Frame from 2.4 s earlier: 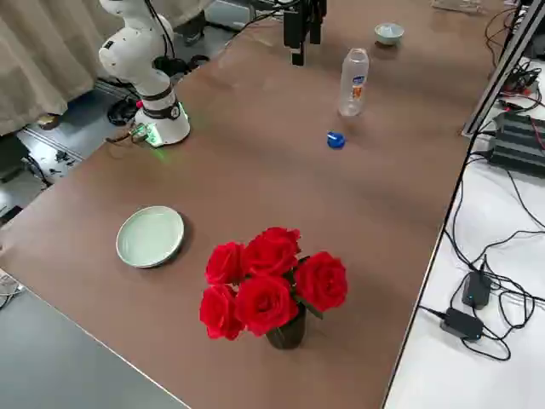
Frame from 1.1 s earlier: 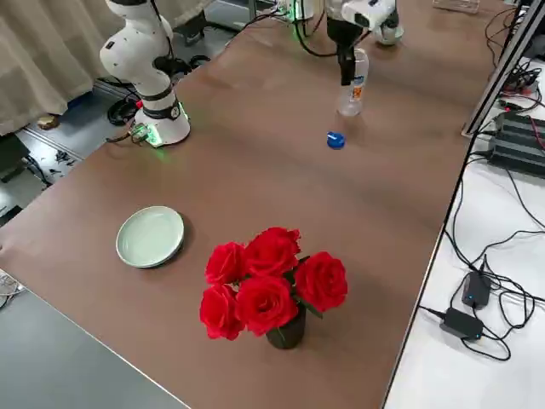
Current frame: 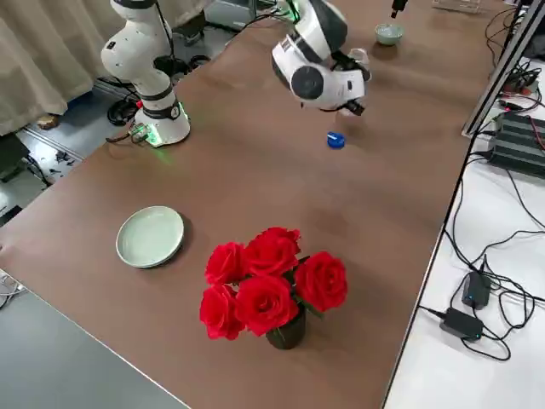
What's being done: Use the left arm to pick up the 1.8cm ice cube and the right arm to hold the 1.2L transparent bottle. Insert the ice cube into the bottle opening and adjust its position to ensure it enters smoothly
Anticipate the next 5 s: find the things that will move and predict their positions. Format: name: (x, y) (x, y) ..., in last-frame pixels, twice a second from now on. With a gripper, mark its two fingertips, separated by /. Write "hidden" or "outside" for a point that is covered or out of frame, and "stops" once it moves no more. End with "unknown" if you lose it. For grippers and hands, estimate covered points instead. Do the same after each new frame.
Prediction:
left gripper: (361, 112)/(355, 76) (359, 113)/(342, 91) (359, 111)/(337, 96) (361, 107)/(338, 94) (362, 104)/(339, 92) (363, 102)/(340, 91) stops
right gripper: (393, 17)/(401, 10) (389, 26)/(397, 20) (387, 30)/(395, 25) (386, 33)/(394, 28) (385, 35)/(393, 30) (386, 36)/(392, 31) (387, 36)/(391, 32) (387, 35)/(391, 32) (389, 33)/(392, 29) (392, 30)/(394, 27) (394, 27)/(397, 24)

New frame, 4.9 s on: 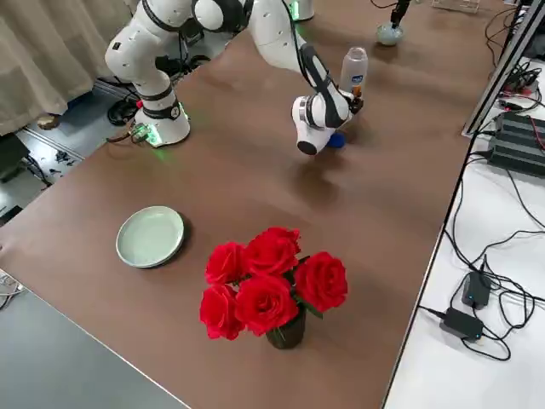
small ice cube: (393, 28) (398, 22) (402, 17) (405, 11) (408, 6) (409, 3) stops
right gripper: (393, 28)/(396, 25) (398, 22)/(401, 19) (402, 16)/(405, 13) (405, 10)/(408, 8) (408, 5)/(410, 3) (409, 2)/(411, 1) stops

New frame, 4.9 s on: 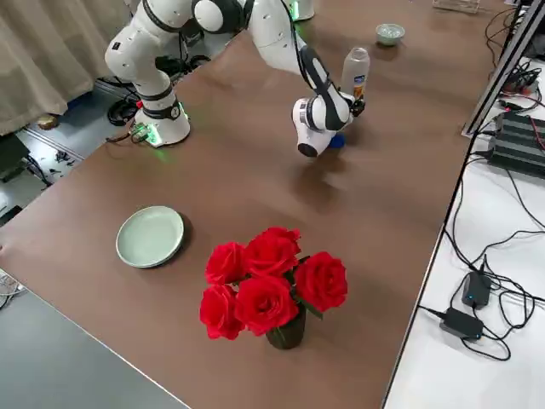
small ice cube: (410, 2) (410, 2) (410, 2) (410, 2) hidden hidden hidden (375, 20) (367, 29) (360, 40) (359, 43)
right gripper: (410, 1)/(412, 0) (410, 1)/(412, 0) (410, 1)/(412, 0) (410, 1)/(412, 0) outside outside outside (375, 19)/(377, 15) (367, 28)/(370, 25) (360, 38)/(362, 36) (358, 42)/(361, 39)

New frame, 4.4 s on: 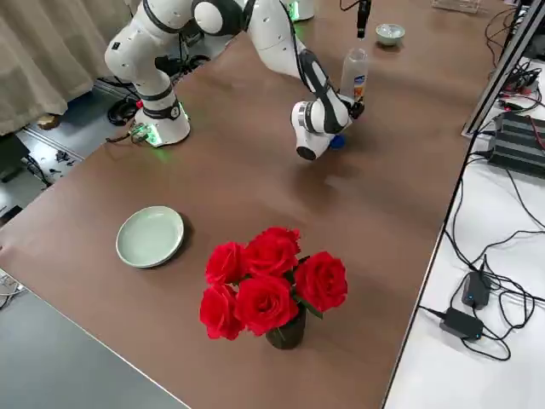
small ice cube: (360, 39) (359, 43) (358, 46) (357, 48) (357, 49) (356, 51) (356, 53) hidden hidden hidden hidden
left gripper: (361, 103)/(342, 96) (361, 103)/(342, 97) (361, 104)/(342, 97) (361, 104)/(342, 98) (360, 105)/(341, 98) (359, 106)/(341, 99) (360, 106)/(340, 99) (360, 111)/(338, 102) (363, 116)/(340, 103) (368, 120)/(347, 102) (362, 121)/(347, 103)
right gripper: (360, 38)/(363, 35) (359, 41)/(361, 38) (357, 45)/(360, 42) (357, 47)/(359, 44) (356, 48)/(359, 45) (356, 49)/(359, 46) (356, 48)/(361, 41) (372, 34)/(378, 25) outside outside outside

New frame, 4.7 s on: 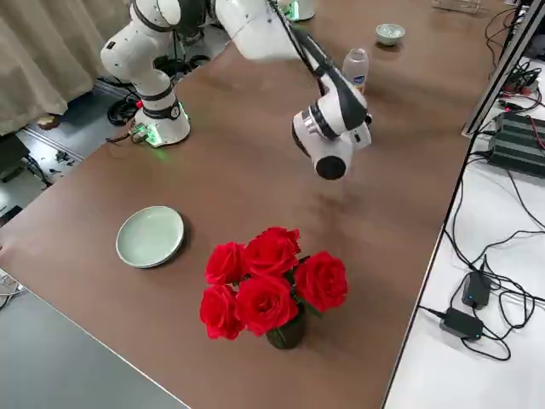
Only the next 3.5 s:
left gripper: (370, 121)/(349, 101) (357, 121)/(345, 105) (345, 120)/(342, 108) (332, 120)/(338, 112) (313, 102)/(327, 89) (293, 85)/(315, 65) (286, 77)/(312, 56) (286, 76)/(314, 55)

